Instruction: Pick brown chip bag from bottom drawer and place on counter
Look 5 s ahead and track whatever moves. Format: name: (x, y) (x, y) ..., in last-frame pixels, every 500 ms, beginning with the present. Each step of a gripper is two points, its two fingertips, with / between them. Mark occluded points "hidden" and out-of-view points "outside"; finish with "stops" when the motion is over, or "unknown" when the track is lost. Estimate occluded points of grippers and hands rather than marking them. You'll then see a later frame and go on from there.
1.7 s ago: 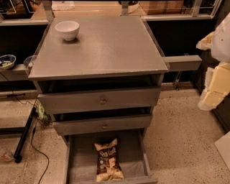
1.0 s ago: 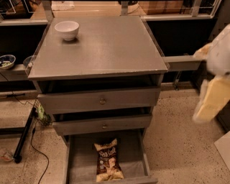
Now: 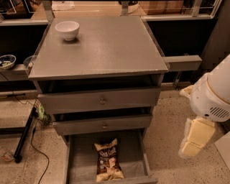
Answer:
white gripper with yellow fingers: (183, 156)/(180, 93) (176, 154)/(176, 94) (170, 149)/(170, 94) (163, 143)/(163, 93) (158, 143)/(159, 97) (154, 147)/(155, 102) (150, 151)/(152, 108) (149, 150)/(151, 109) (142, 144)/(145, 108) (137, 141)/(140, 107) (136, 143)/(139, 109)

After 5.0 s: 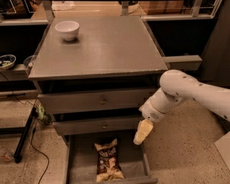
white gripper with yellow fingers: (136, 143)/(139, 109) (133, 145)/(136, 113) (130, 147)/(133, 116) (127, 149)/(131, 119) (124, 149)/(131, 122) (123, 149)/(131, 123) (123, 153)/(131, 127) (124, 160)/(132, 134) (125, 162)/(133, 137) (123, 161)/(132, 137) (122, 162)/(131, 139)

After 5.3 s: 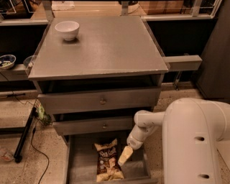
white gripper with yellow fingers: (120, 164)/(129, 142) (116, 175)/(127, 153) (116, 174)/(127, 153) (114, 169)/(126, 150) (112, 168)/(125, 150) (109, 167)/(122, 151) (107, 167)/(121, 152) (106, 170)/(120, 155) (105, 170)/(119, 157) (103, 171)/(119, 158) (100, 170)/(118, 159)

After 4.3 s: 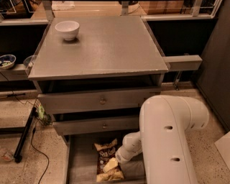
brown chip bag: (108, 161) (108, 161) (108, 161) (108, 161) (108, 161) (108, 161) (108, 161) (103, 162) (101, 162) stops
white gripper with yellow fingers: (104, 171)/(119, 158) (101, 170)/(118, 159) (98, 169)/(117, 160) (96, 168)/(116, 161) (94, 169)/(115, 162) (93, 170)/(114, 163) (92, 170)/(114, 164) (97, 169)/(108, 165) (100, 169)/(106, 166) stops

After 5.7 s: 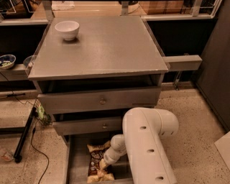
white gripper with yellow fingers: (101, 168)/(105, 166) (98, 169)/(107, 165) (92, 171)/(113, 164) (92, 171)/(113, 164) (91, 171)/(112, 165) (92, 171)/(111, 165) (94, 171)/(109, 166) (98, 170)/(104, 167) (100, 169)/(104, 167) (101, 169)/(104, 167) (104, 170)/(106, 167)

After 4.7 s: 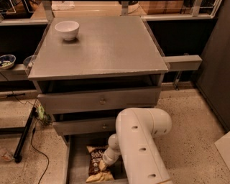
brown chip bag: (99, 164) (104, 164) (108, 164) (111, 165) (113, 165) (116, 164) (117, 163) (119, 162) (121, 158) (126, 152) (134, 143)
white gripper with yellow fingers: (101, 169)/(104, 167) (105, 170)/(108, 168) (109, 170)/(111, 168) (110, 170)/(113, 167) (112, 169)/(115, 167) (114, 169)/(117, 167) (115, 169)/(118, 166) (115, 168)/(118, 165) (118, 163)/(121, 161) (123, 156)/(126, 154) (130, 147)/(134, 144)

